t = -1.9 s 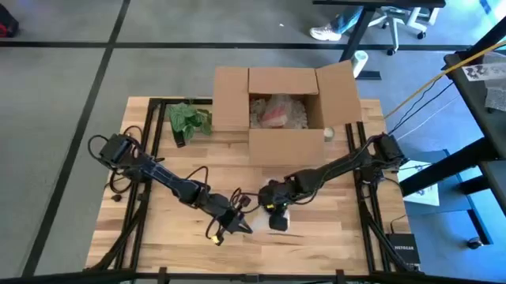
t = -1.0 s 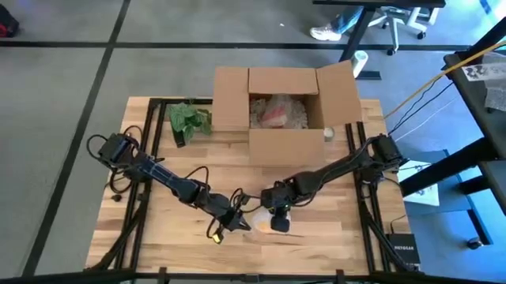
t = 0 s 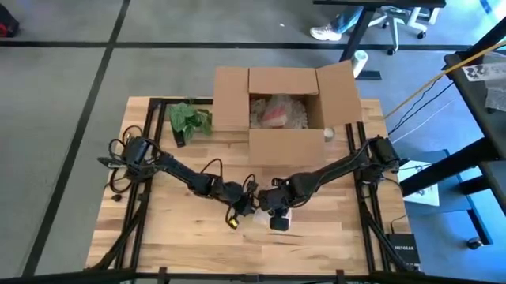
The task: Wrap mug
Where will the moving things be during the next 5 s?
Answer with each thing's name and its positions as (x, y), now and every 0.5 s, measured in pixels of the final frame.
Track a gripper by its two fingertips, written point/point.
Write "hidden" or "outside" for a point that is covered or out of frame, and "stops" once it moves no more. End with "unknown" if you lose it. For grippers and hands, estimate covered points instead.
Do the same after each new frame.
left gripper: (259, 211)/(260, 208) (254, 210)/(255, 207) (248, 209)/(249, 206) (251, 210)/(252, 207) (255, 212)/(256, 209) (259, 213)/(260, 210) (263, 212)/(264, 209) stops

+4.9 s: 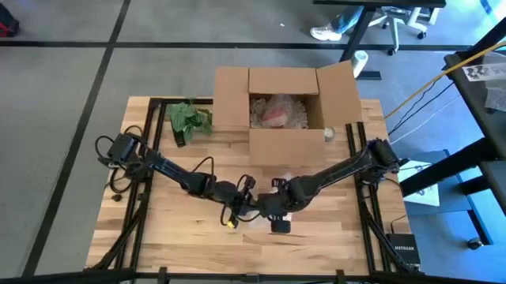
left gripper: (263, 211)/(264, 207) (263, 211)/(264, 207) (257, 213)/(258, 211) (244, 219)/(245, 217) (243, 220)/(244, 218) (243, 220)/(244, 218) (244, 220)/(244, 218) (244, 219)/(244, 217) (244, 220)/(245, 218) stops
right gripper: (269, 218)/(268, 203) (266, 217)/(266, 204) (266, 217)/(266, 204) (267, 217)/(266, 203) (270, 219)/(268, 203) (269, 217)/(268, 203) (269, 218)/(268, 202) (270, 217)/(269, 201) (268, 217)/(268, 203) (276, 211)/(275, 198) (284, 204)/(283, 192)

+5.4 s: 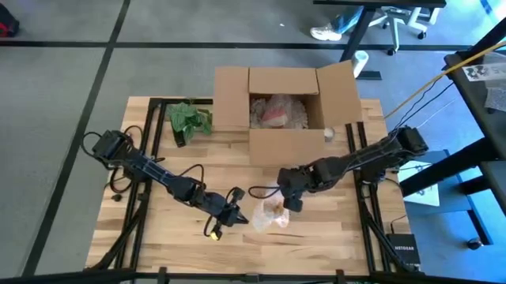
left gripper: (248, 223)/(249, 221) (250, 222)/(251, 219) (253, 216)/(253, 214) stops
right gripper: (284, 201)/(283, 190) (281, 204)/(281, 192) (280, 210)/(279, 196) (274, 215)/(273, 201) (271, 215)/(270, 201) (273, 214)/(272, 200) (272, 216)/(271, 200) (269, 216)/(268, 203) (272, 216)/(271, 200) (272, 217)/(271, 202) (268, 219)/(266, 207)

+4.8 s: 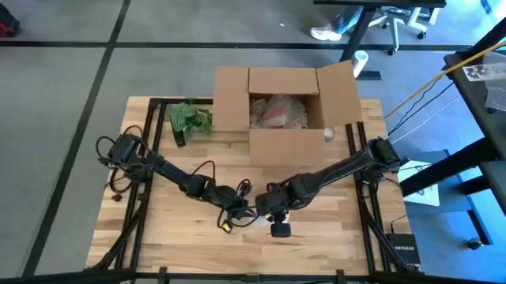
right gripper: (269, 220)/(267, 207) (267, 218)/(265, 207) (270, 218)/(268, 205) (275, 221)/(274, 206) (272, 223)/(270, 208) (266, 220)/(265, 209) (266, 220)/(264, 209) (266, 219)/(264, 208) (273, 218)/(272, 203) (288, 218)/(290, 203) (291, 218)/(293, 204)

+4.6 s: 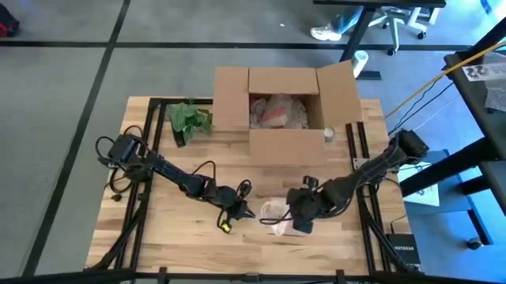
bubble wrap sheet: (281, 216) (278, 216) (277, 216) (276, 217) (277, 217) (280, 216) (282, 213) (283, 211) (284, 208) stops
pale orange mug: (278, 214) (277, 214) (276, 214) (276, 214) (277, 214) (279, 213) (281, 212) (283, 209) (284, 207) stops
left gripper: (255, 218)/(255, 215) (255, 218)/(256, 215) (256, 217)/(256, 215) (256, 216)/(257, 214) (256, 216)/(257, 214) (262, 219)/(262, 217) (269, 222)/(270, 219) (270, 217)/(270, 214) (270, 211)/(271, 209) stops
right gripper: (292, 219)/(293, 204) (291, 218)/(293, 204) (289, 219)/(291, 204) (286, 220)/(286, 205) (279, 219)/(278, 207) (274, 220)/(273, 209) (276, 216)/(275, 207) (278, 212)/(278, 204) (281, 208)/(280, 200) stops

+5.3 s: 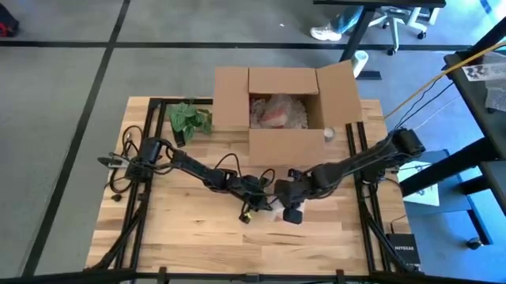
left gripper: (272, 211)/(273, 208) (264, 213)/(265, 211) (240, 226)/(240, 223) (233, 236)/(235, 233) (236, 237)/(237, 234) (232, 227)/(234, 224) (225, 210)/(226, 208) (218, 193)/(219, 191) stops

